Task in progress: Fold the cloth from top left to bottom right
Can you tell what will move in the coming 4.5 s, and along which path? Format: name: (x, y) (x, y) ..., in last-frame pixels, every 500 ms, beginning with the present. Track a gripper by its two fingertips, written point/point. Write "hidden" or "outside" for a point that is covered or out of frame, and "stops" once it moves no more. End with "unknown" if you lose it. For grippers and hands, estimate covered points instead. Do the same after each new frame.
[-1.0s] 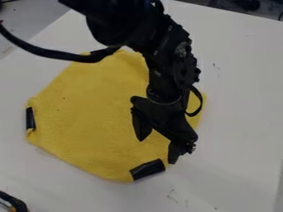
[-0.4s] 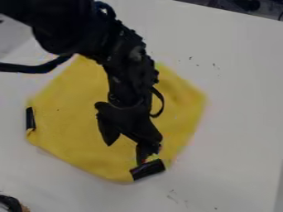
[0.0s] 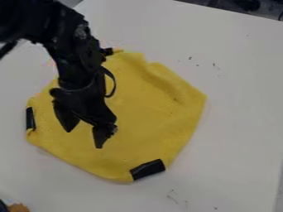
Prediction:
yellow cloth with black tape: (116, 114) (116, 114) (116, 114) (116, 114) (114, 112) (97, 124) (105, 125) (112, 125) (117, 123) (123, 120)
black robot gripper: (68, 132)/(99, 148) (18, 107)/(47, 118) (5, 116)/(33, 124) (15, 124)/(38, 131) (25, 123)/(33, 127) (8, 129)/(12, 132) (45, 122)/(52, 125) (80, 117)/(90, 119) (102, 117)/(121, 121) (124, 117)/(152, 122)

